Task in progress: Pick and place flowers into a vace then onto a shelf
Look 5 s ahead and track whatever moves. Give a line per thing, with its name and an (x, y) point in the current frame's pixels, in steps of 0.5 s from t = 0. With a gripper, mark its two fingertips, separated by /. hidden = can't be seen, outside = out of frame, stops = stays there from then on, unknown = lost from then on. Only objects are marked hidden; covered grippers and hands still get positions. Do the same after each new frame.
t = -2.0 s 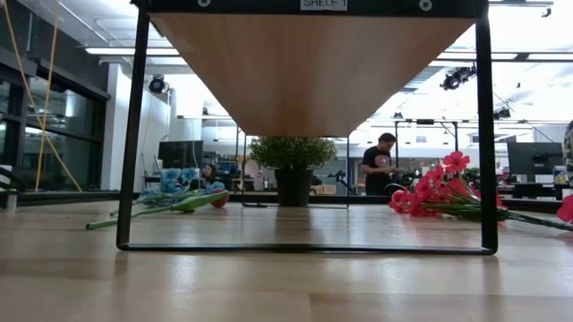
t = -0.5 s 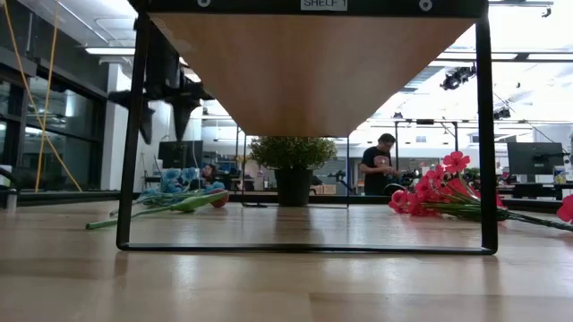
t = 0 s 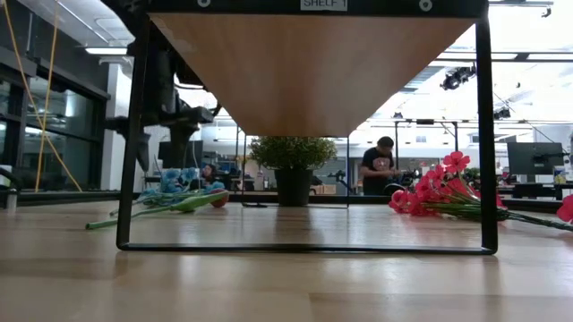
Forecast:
blue flower bunch: (177, 189) (177, 189) (177, 189) (177, 190) (177, 191) (174, 186) (170, 182) (170, 120) (170, 82) hidden hidden
black robot gripper: (146, 173)/(176, 168) (147, 188)/(178, 183) (147, 194)/(180, 189) (144, 199)/(174, 197) (141, 205)/(167, 205) (144, 200)/(160, 201) (147, 196)/(152, 197) (159, 136)/(164, 135) (166, 100)/(171, 98) outside outside

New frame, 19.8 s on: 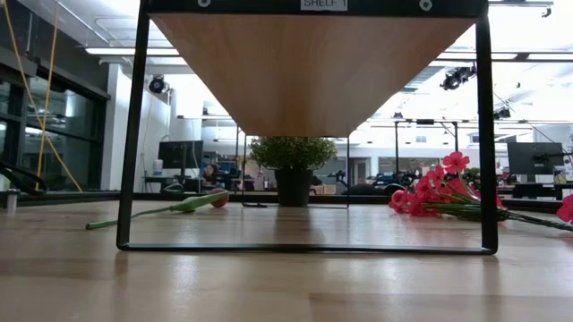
black robot gripper: outside outside outside outside outside outside outside (179, 117)/(206, 109) (180, 145)/(208, 135) (177, 172)/(205, 162) (170, 193)/(198, 181)

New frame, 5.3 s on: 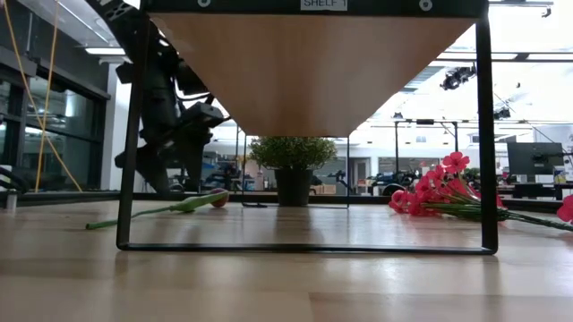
pink tulip with green stem: (177, 207) (177, 207) (177, 207) (177, 207) (177, 207) (165, 207) (151, 207) (148, 207) (145, 206) (136, 205) (136, 204)
black robot gripper: (167, 199)/(197, 187) (168, 207)/(197, 194) (167, 208)/(196, 199) (167, 208)/(196, 199) (164, 208)/(193, 201) (155, 208)/(183, 205) (147, 207)/(174, 208) (145, 207)/(171, 208) (146, 207)/(168, 209) (148, 208)/(154, 209) (148, 208)/(153, 209)

